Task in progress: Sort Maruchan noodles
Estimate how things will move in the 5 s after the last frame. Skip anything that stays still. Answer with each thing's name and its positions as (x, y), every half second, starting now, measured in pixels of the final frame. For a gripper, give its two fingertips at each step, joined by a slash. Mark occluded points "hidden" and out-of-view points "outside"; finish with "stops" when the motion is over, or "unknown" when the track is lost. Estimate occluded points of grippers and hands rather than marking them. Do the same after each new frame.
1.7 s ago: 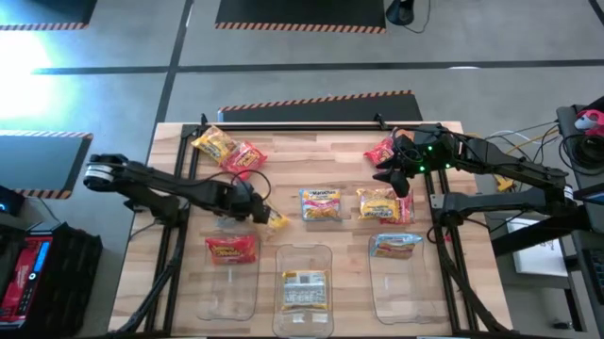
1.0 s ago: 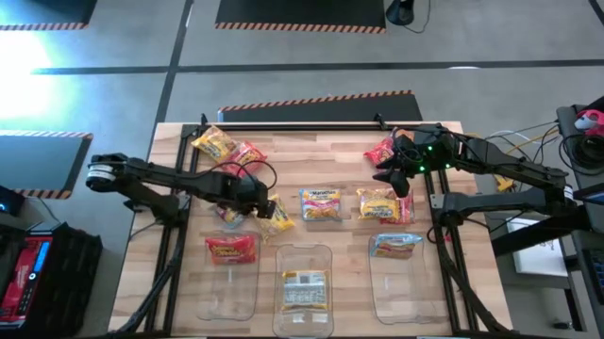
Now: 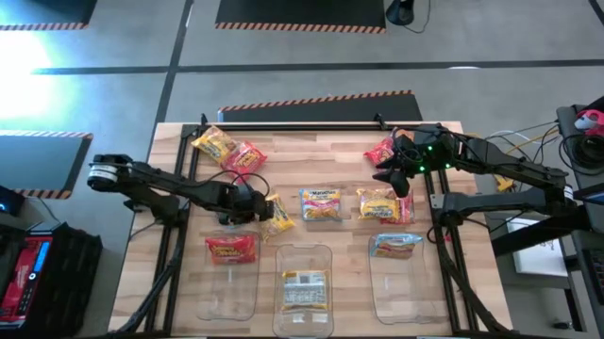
yellow noodle packet: (274, 218) (279, 215) (282, 214) (282, 215) (282, 216) (282, 212) (281, 209) (281, 209) (282, 208) (286, 208) (292, 208)
robot's left gripper: (255, 219)/(268, 217) (261, 217)/(273, 215) (263, 216)/(273, 215) (264, 217)/(274, 217) (265, 218)/(275, 218) (266, 213)/(275, 212) (266, 210)/(275, 210) (266, 210)/(275, 210) (266, 209)/(275, 210) (270, 206)/(279, 206) (284, 209)/(292, 208)
robot's right gripper: (373, 177)/(376, 168) (373, 177)/(376, 168) (373, 177)/(376, 168) (373, 177)/(376, 168) (368, 173)/(371, 163) (351, 175)/(355, 167) (335, 166)/(341, 161) (312, 175)/(319, 173) (297, 191)/(303, 190) (296, 201)/(303, 202) (303, 207)/(311, 207)

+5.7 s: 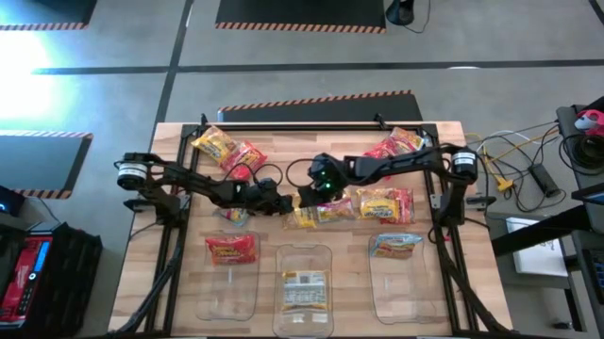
blue and pink noodle packet: (333, 206) (333, 206) (334, 205) (334, 204) (336, 201) (338, 197) stops

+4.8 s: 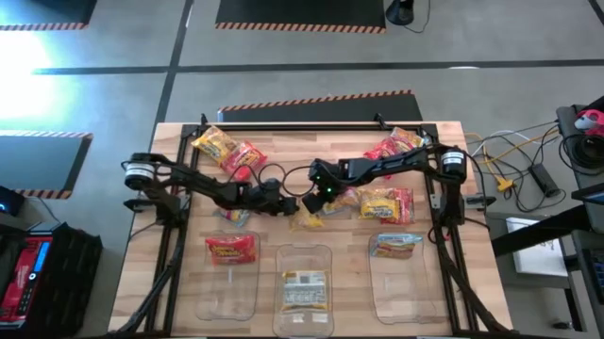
robot's left gripper: (291, 209)/(298, 209) (296, 210)/(303, 210) (295, 210)/(300, 210) (294, 210)/(296, 210) (295, 210)/(295, 210) (289, 212)/(289, 212) (287, 216)/(287, 216) (287, 216)/(287, 216) (287, 215)/(287, 215) (290, 213)/(290, 213) (291, 210)/(294, 210)
robot's right gripper: (310, 207)/(317, 202) (311, 207)/(318, 202) (311, 207)/(318, 202) (310, 199)/(316, 194) (315, 202)/(322, 197) (314, 216)/(320, 212) (307, 221)/(313, 219) (306, 216)/(313, 214) (302, 213)/(308, 212) (304, 212)/(308, 211) (308, 207)/(311, 205)

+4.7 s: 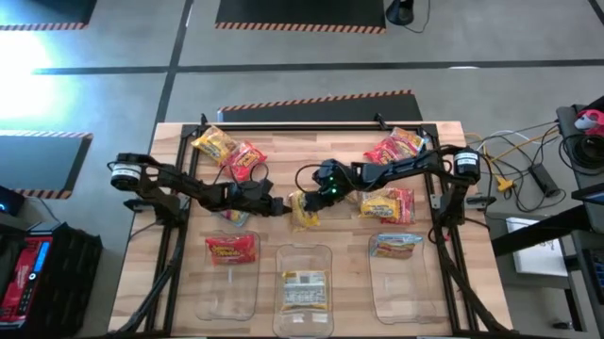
yellow noodle packet: (304, 210) (309, 206) (317, 201) (317, 220) (315, 237) (311, 241) (307, 244) (306, 247) (305, 250) stops
robot's left gripper: (291, 211)/(292, 211) (289, 210)/(293, 211) (281, 204)/(285, 204) (277, 191)/(282, 192) (275, 174)/(278, 175) (264, 154)/(264, 156) (252, 150)/(253, 152) (247, 150)/(248, 153) (246, 154)/(247, 156) (244, 161)/(247, 163) (219, 182)/(226, 184)
robot's right gripper: (305, 208)/(309, 207) (309, 205)/(313, 204) (321, 201)/(323, 198) (319, 222)/(320, 217) (322, 240)/(322, 233) (318, 245)/(318, 238) (316, 246)/(316, 239) (313, 253)/(313, 245) (314, 254)/(313, 242) (308, 238)/(307, 226) (304, 221)/(305, 210)

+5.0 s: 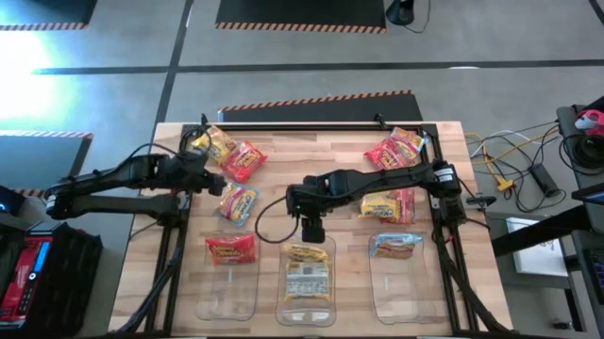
blue and pink noodle packet: (237, 204) (237, 204) (240, 204) (255, 199) (265, 188) (266, 187) (267, 186) (269, 183) (267, 185) stops
robot's left gripper: (219, 182)/(226, 184) (221, 191)/(229, 193) (225, 199)/(232, 200) (245, 198)/(252, 197) (259, 190)/(266, 191) (244, 196)/(252, 195) (249, 195)/(256, 193) (251, 199)/(259, 197) stops
robot's right gripper: (304, 221)/(305, 210) (280, 201)/(285, 194) (280, 195)/(286, 190) (287, 194)/(293, 189) (291, 197)/(297, 192) (286, 189)/(291, 184) (286, 186)/(291, 182) (285, 186)/(291, 183) (284, 181)/(289, 178) (279, 181)/(284, 178) (274, 190)/(279, 185)

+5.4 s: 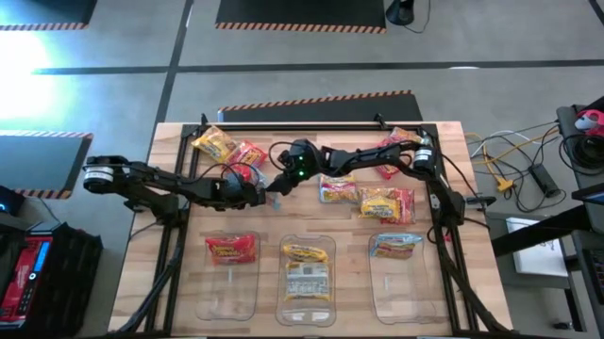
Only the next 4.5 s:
blue and pink noodle packet: (264, 187) (266, 187) (266, 185) (266, 185) (278, 181) (291, 178) (317, 217) (369, 251) (393, 250) (397, 253)
robot's right gripper: (267, 188)/(271, 184) (270, 188)/(275, 183) (271, 187)/(276, 182) (272, 187)/(275, 184) (281, 184)/(283, 181) (299, 181)/(301, 177) (328, 219)/(329, 214) (376, 252)/(377, 245) (399, 252)/(399, 245) (404, 259)/(403, 252)

